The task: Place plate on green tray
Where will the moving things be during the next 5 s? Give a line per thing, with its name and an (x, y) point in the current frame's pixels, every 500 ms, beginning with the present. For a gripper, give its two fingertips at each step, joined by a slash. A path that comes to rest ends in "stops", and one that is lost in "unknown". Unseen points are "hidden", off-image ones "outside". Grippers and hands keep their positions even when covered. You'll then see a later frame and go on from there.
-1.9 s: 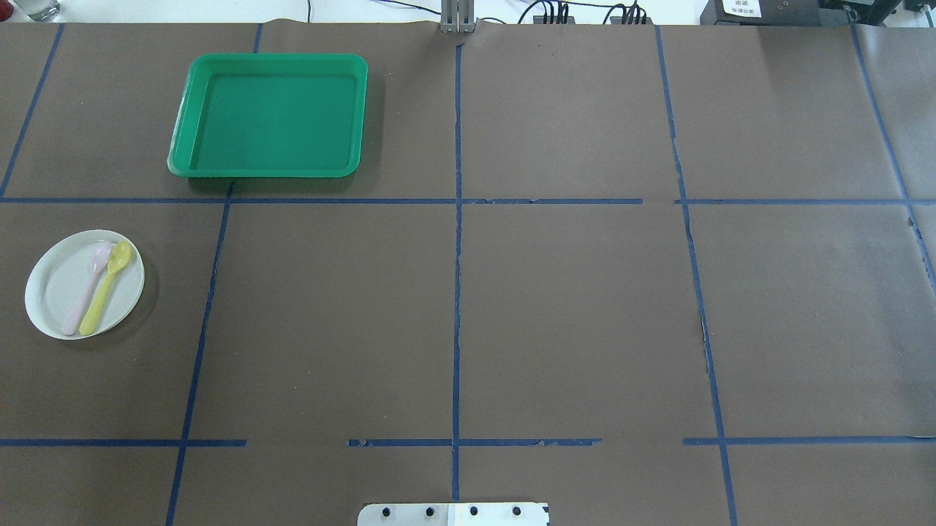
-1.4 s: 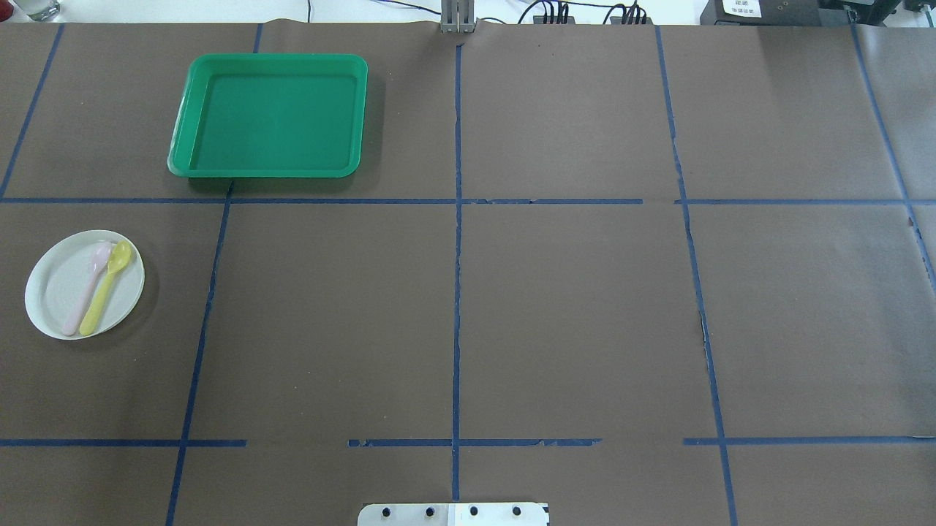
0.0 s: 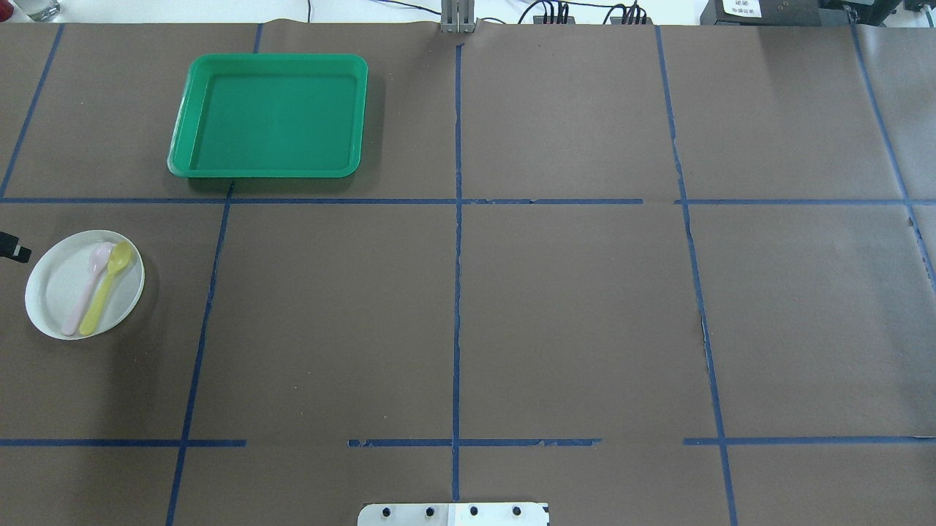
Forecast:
white plate: (85, 285) (85, 285) (85, 285) (85, 285) (85, 285) (84, 290) (85, 289) (96, 248) (146, 188) (199, 136) (242, 124)
yellow plastic spoon: (105, 286) (105, 286) (105, 286) (105, 286) (105, 286) (106, 292) (110, 291) (120, 249) (169, 186) (221, 131) (258, 118)
pink plastic spoon: (88, 286) (88, 286) (88, 286) (88, 286) (88, 286) (87, 291) (89, 290) (100, 251) (149, 189) (202, 134) (243, 123)
black robot gripper: (29, 257)/(0, 269) (54, 274)/(11, 285) (58, 279)/(18, 284) (55, 281)/(22, 284) (50, 282)/(29, 285) (42, 284)/(33, 287) (38, 278)/(30, 282) (48, 244)/(40, 248) (97, 191)/(90, 195) (149, 145)/(143, 149) (197, 141)/(192, 146)

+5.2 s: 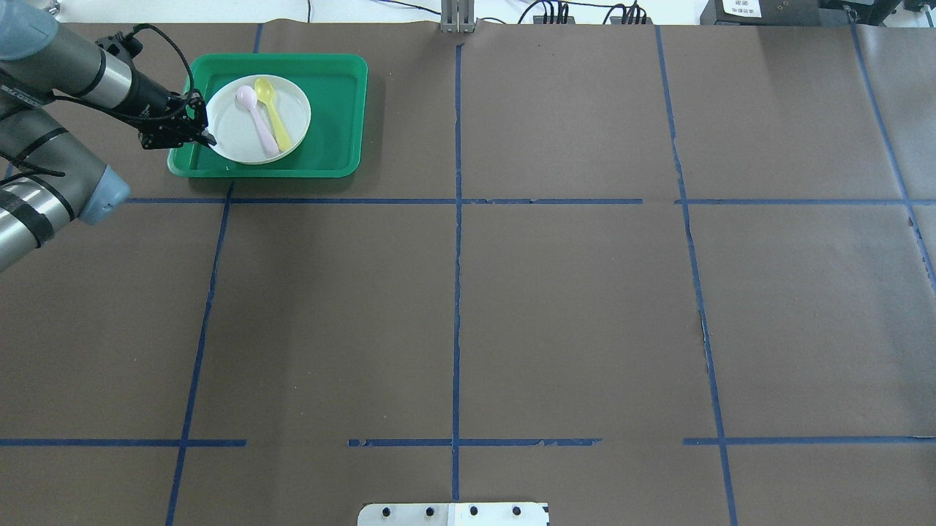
black robot gripper: (215, 140)/(209, 145) (228, 138)/(209, 155) (223, 119)/(183, 152) (173, 110)/(127, 138) (71, 113)/(16, 136) outside outside outside outside outside outside

